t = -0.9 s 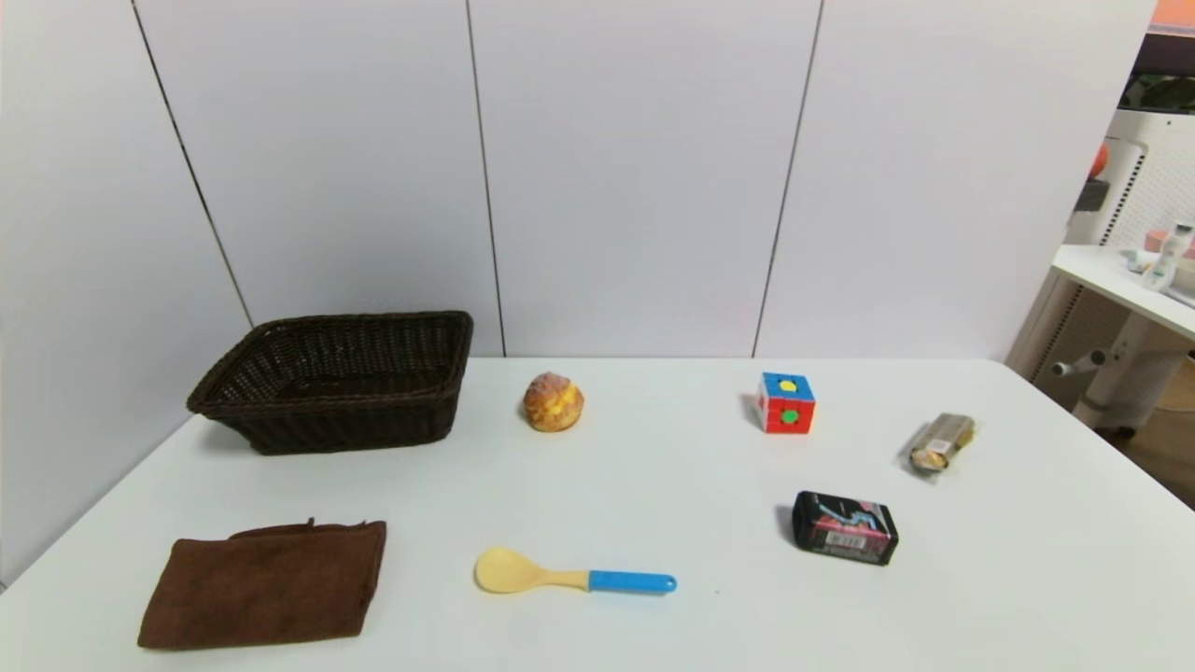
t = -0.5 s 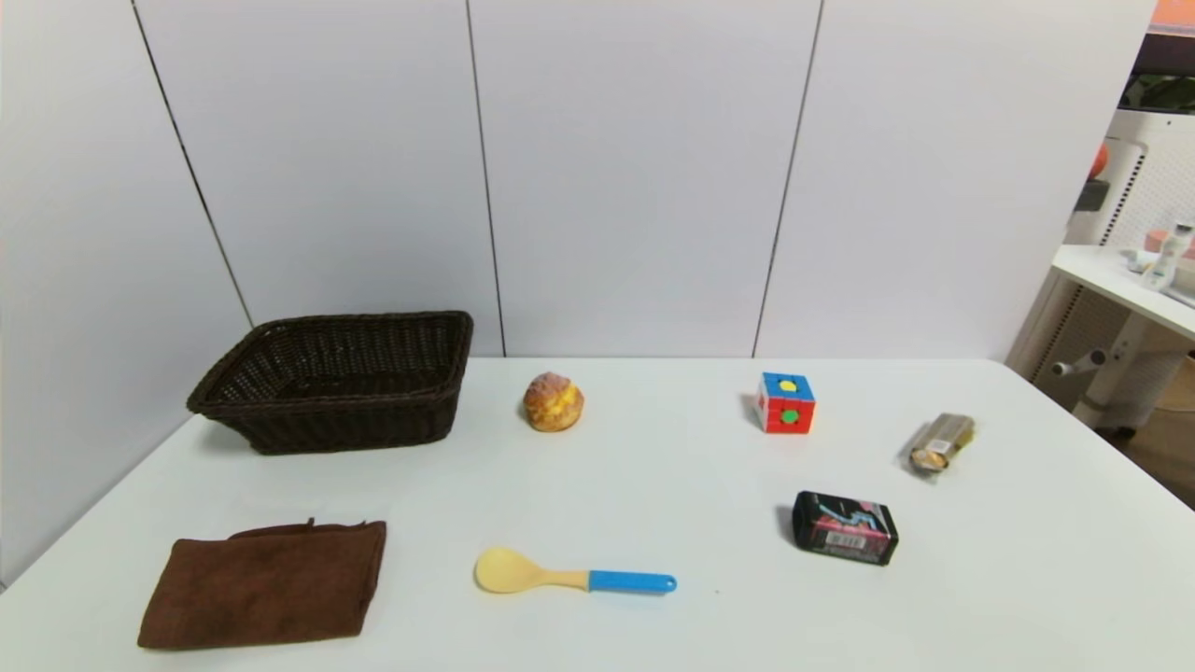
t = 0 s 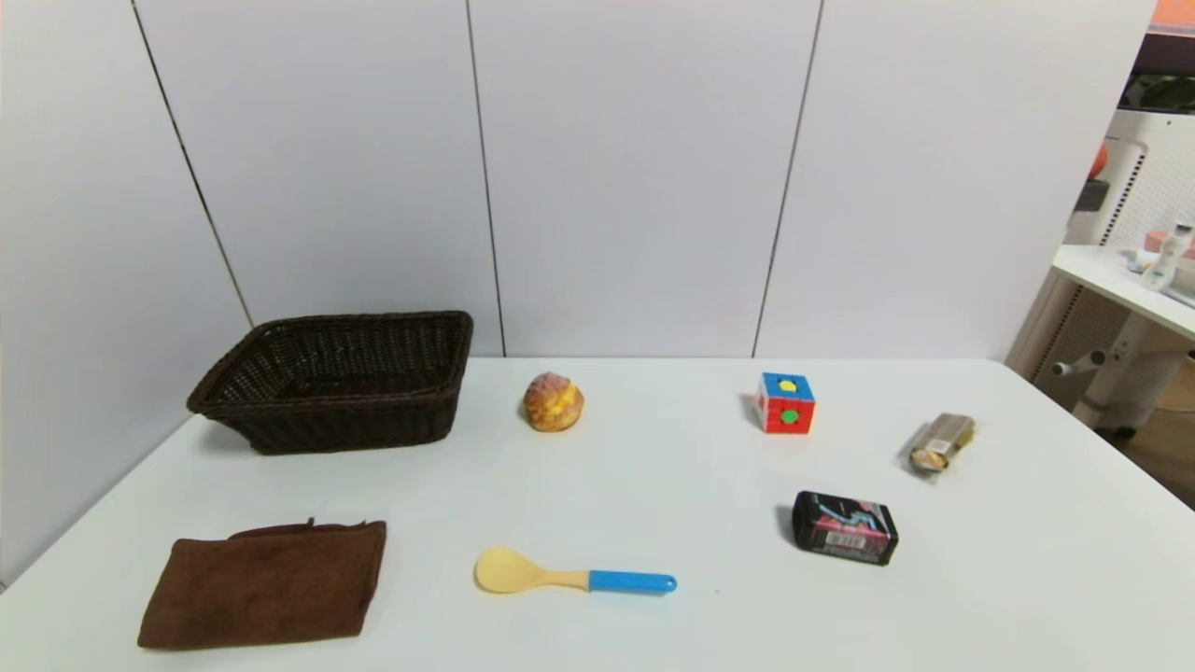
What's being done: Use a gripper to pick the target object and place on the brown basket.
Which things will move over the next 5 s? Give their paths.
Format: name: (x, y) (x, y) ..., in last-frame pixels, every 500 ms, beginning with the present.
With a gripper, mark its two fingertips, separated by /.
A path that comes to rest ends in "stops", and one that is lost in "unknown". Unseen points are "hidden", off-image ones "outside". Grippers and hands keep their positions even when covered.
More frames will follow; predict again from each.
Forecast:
brown folded cloth: (267, 584) (267, 584) (267, 584) (267, 584) (267, 584) (267, 584) (267, 588) (279, 578) (308, 470) (324, 325) (353, 314)
robot's left gripper: outside outside/(93, 509) (190, 393)/(227, 506) (272, 441)/(264, 554) (287, 475)/(273, 578) (264, 516)/(237, 620) (269, 555)/(250, 622) (271, 563)/(265, 588) (301, 461)/(300, 482) (312, 313)/(314, 332) (342, 298)/(349, 332)

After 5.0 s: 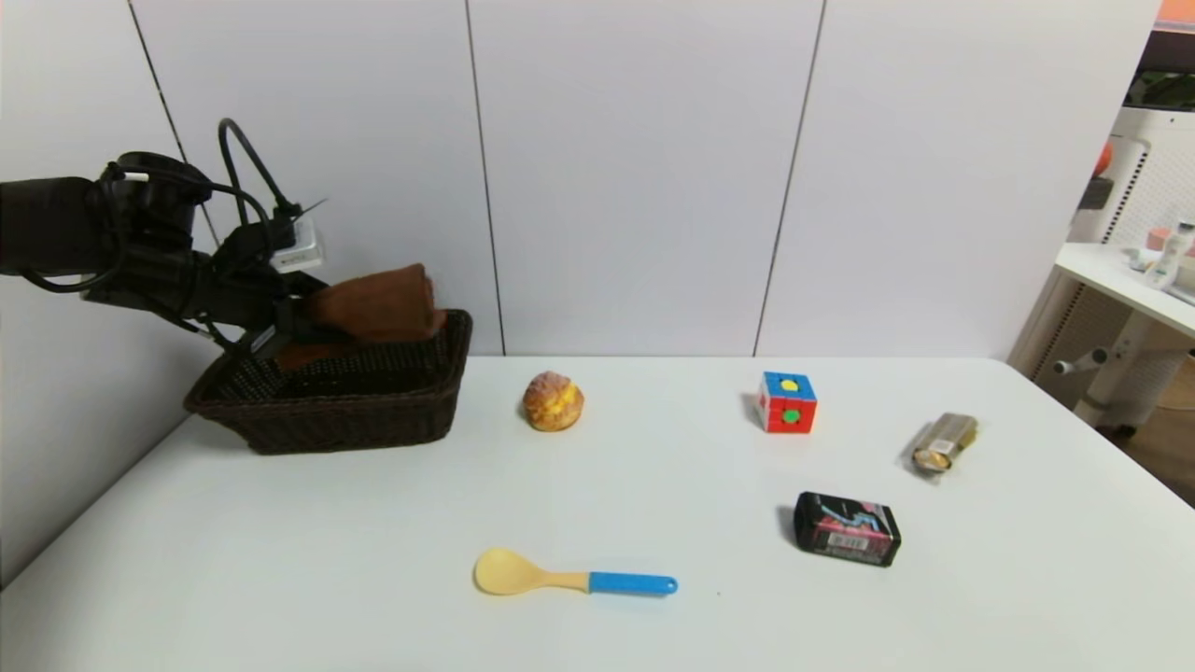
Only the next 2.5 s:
brown folded cloth: (353, 314) (369, 382) stops
robot's left gripper: (342, 298)/(349, 332) (343, 301)/(352, 354) (264, 376)/(276, 442) (132, 567)/(194, 659) outside outside

